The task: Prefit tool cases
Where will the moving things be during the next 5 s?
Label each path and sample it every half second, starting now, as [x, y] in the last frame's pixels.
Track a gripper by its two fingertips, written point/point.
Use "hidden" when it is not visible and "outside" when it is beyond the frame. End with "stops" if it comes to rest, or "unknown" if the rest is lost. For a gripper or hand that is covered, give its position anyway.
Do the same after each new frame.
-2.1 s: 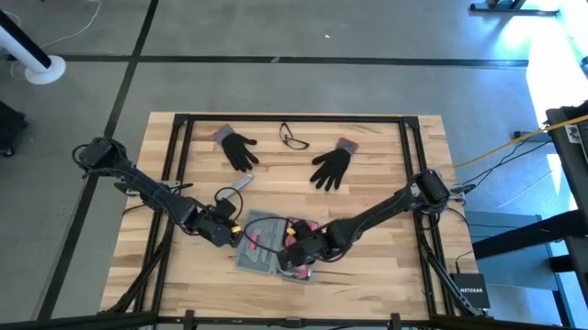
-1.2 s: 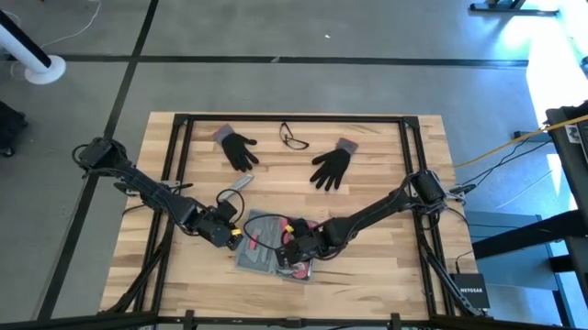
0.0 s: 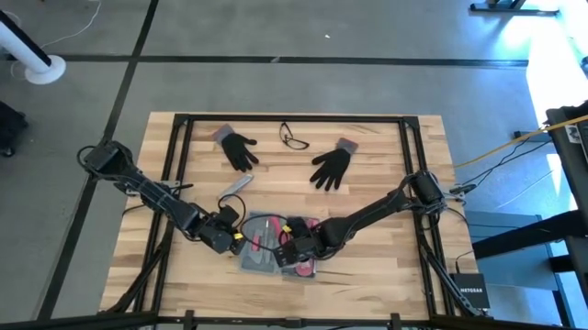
pink-handled hammer: [278, 238] [312, 226] [348, 218] [376, 211] stops
robot's right gripper: [287, 249]/[288, 249] [319, 238]/[320, 238] [369, 228]/[370, 228] [376, 220]/[376, 220] [376, 220]/[380, 220] [378, 216]/[385, 216] [348, 232]/[354, 231] [309, 263]/[314, 260] [304, 248]/[310, 247] [305, 255]/[318, 250] [305, 253]/[316, 250]

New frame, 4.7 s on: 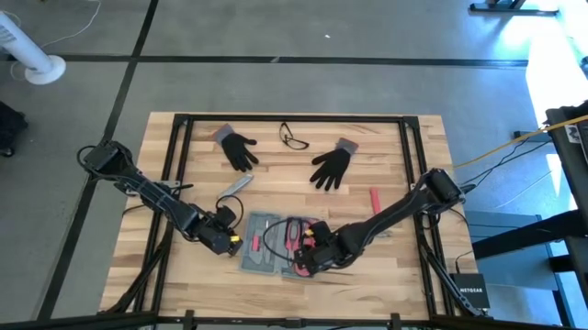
pink-handled screwdriver: [314, 245] [311, 242] [308, 241] [304, 240] [332, 227] [369, 209] [361, 206] [357, 207] [354, 208] stops
robot's right gripper: [305, 255]/[318, 251] [308, 248]/[318, 245] [313, 246]/[317, 245] [314, 244]/[314, 244] [329, 231]/[329, 231] [363, 218]/[363, 218] [360, 210]/[360, 210] [356, 211]/[357, 211] [355, 212]/[358, 212] [351, 210]/[354, 210] [348, 202]/[349, 202]

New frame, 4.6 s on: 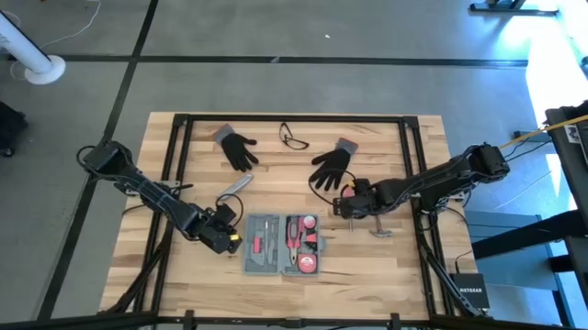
robot's right gripper: [348, 208]/[351, 208] [346, 202]/[347, 202] [343, 212]/[343, 212] [344, 221]/[344, 221] [336, 217]/[336, 217] [302, 221]/[302, 221] [292, 228]/[304, 223] [295, 226]/[306, 223] [300, 223]/[302, 222] [315, 208]/[315, 208] [333, 204]/[333, 204]

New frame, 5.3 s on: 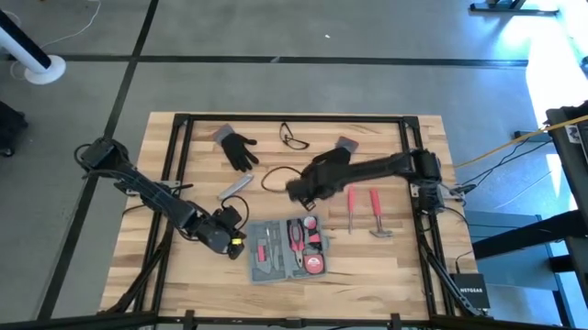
robot's right gripper: [326, 188]/[326, 188] [326, 188]/[326, 188] [321, 197]/[325, 190] [326, 192]/[326, 191] [331, 192]/[331, 192] [331, 203]/[331, 203] [314, 196]/[314, 196] [319, 198]/[319, 198] [320, 204]/[320, 204] stops

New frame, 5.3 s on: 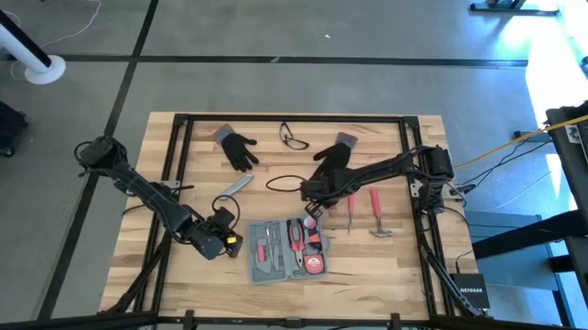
open gray tool case: [288, 249] [288, 249] [288, 249] [288, 249] [288, 249] [288, 249] [292, 251] [303, 252] [311, 251] stops
robot's left gripper: [243, 239]/[243, 239] [242, 238]/[242, 238] [242, 238]/[242, 238] [242, 238]/[242, 238] [242, 238]/[242, 238] [243, 237]/[243, 237] [246, 242]/[246, 242] [262, 255]/[262, 255] [270, 253]/[270, 253] stops
robot's right gripper: [325, 200]/[325, 200] [327, 198]/[327, 198] [330, 206]/[330, 206] [334, 207]/[334, 207] [326, 206]/[326, 206] [305, 233]/[305, 233] [276, 242]/[279, 239] [285, 244]/[291, 238] [293, 252]/[299, 246] [293, 250]/[301, 245] [296, 247]/[298, 245]

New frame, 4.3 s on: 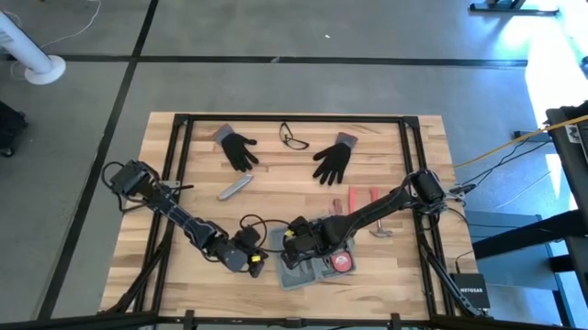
open gray tool case: [311, 251] [311, 248] [311, 245] [311, 243] [311, 243] [311, 243] [310, 243] [292, 246] [282, 254] stops
robot's left gripper: [268, 257]/[268, 257] [268, 256]/[268, 256] [268, 260]/[268, 260] [265, 261]/[265, 261] [272, 244]/[272, 244] [272, 208]/[272, 208] [270, 208]/[270, 208] [253, 228]/[253, 228] [244, 254]/[244, 254] [246, 247]/[246, 247] [248, 242]/[248, 242]
robot's right gripper: [293, 248]/[300, 243] [294, 250]/[300, 245] [296, 246]/[296, 246] [296, 244]/[296, 244] [325, 234]/[325, 234] [358, 252]/[358, 252] [360, 232]/[360, 232] [330, 235]/[330, 235] [320, 230]/[320, 230] [325, 241]/[325, 241] [320, 258]/[320, 258]

